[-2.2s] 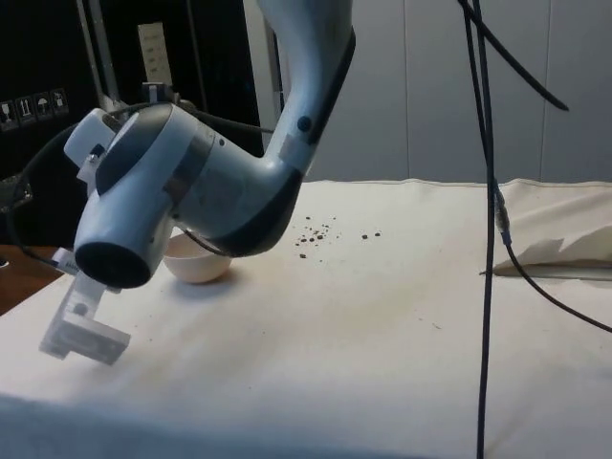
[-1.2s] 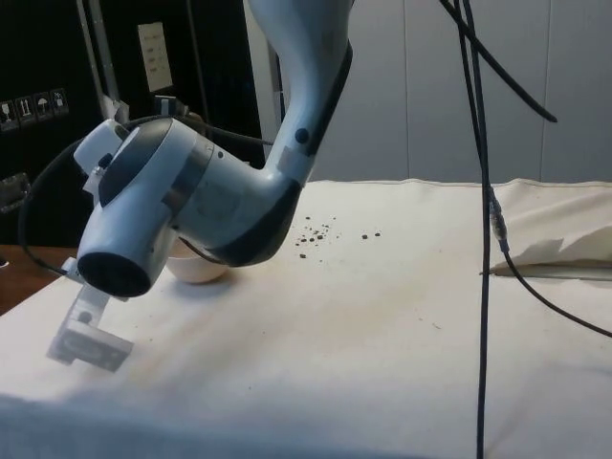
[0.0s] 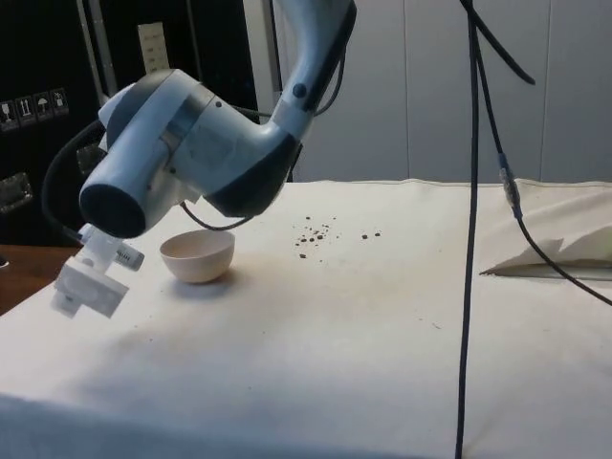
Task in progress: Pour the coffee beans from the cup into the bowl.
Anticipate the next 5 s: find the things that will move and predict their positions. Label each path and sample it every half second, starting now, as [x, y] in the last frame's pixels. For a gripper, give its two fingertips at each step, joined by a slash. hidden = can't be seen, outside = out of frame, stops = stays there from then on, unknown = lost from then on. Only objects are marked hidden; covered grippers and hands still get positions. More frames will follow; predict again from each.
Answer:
brown wooden cup: hidden hidden hidden hidden hidden [257, 118] [266, 126] [274, 137] [282, 148] [288, 157] [293, 164]
black two-finger gripper: [222, 128]/[227, 118] [228, 119]/[233, 109] [234, 109]/[239, 101] [240, 104]/[246, 96] [247, 106]/[254, 99] [255, 108]/[261, 101] [265, 116]/[272, 110] [274, 127]/[281, 120] [282, 138]/[289, 132] [289, 148]/[296, 141] [294, 156]/[301, 149]

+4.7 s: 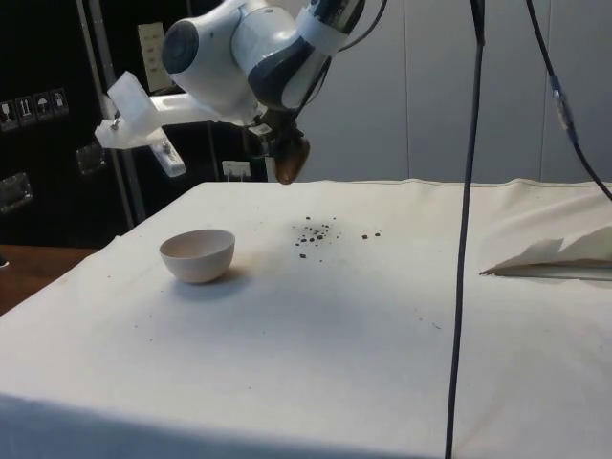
brown wooden cup: [291, 160] [295, 167] [300, 172] [302, 177] [300, 182] [297, 186] [294, 192] [289, 199] [284, 203] [280, 208] [284, 214]
black two-finger gripper: [292, 151]/[298, 144] [296, 159]/[302, 152] [300, 164]/[307, 158] [303, 169]/[309, 162] [302, 173]/[308, 167] [300, 179]/[307, 172] [298, 185]/[304, 178] [296, 191]/[302, 185] [292, 195]/[299, 190] [290, 201]/[296, 195] [291, 206]/[298, 199]

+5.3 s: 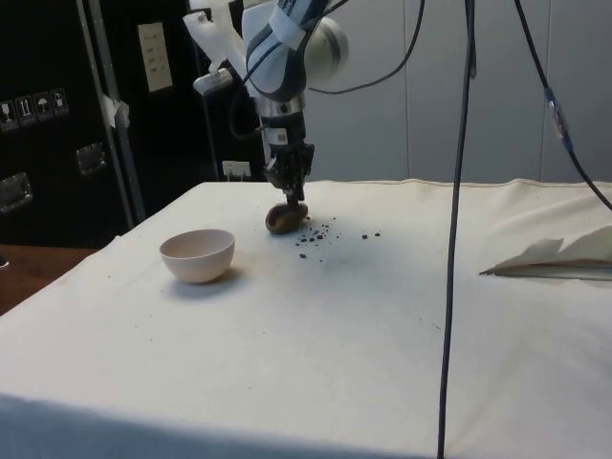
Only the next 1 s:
black two-finger gripper: [293, 209]/[299, 201] [284, 205]/[307, 188] [277, 188]/[305, 170]

